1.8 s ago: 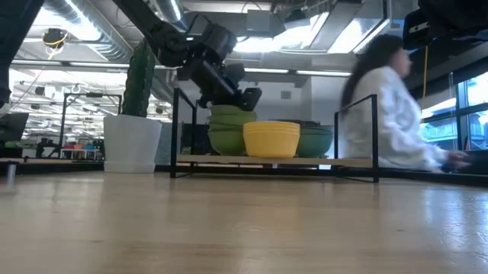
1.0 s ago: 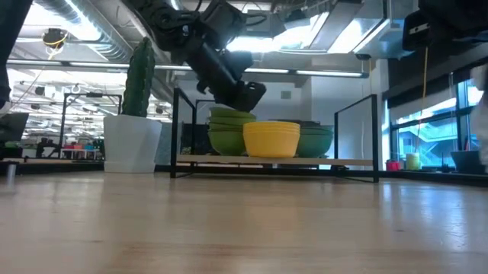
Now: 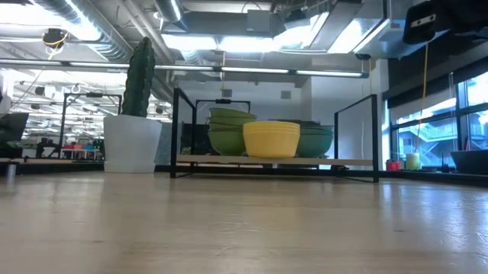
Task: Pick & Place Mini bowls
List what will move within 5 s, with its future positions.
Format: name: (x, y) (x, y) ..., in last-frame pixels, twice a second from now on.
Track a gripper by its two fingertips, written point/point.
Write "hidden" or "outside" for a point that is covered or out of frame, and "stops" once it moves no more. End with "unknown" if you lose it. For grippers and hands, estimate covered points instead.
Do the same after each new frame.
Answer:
robot's left gripper: outside (146, 26)/(146, 26) (130, 26)/(130, 26) (120, 53)/(120, 53) stops
robot's right gripper: outside outside outside (417, 19)/(417, 20) (408, 33)/(407, 33) (398, 47)/(396, 48) (398, 52)/(396, 53) stops

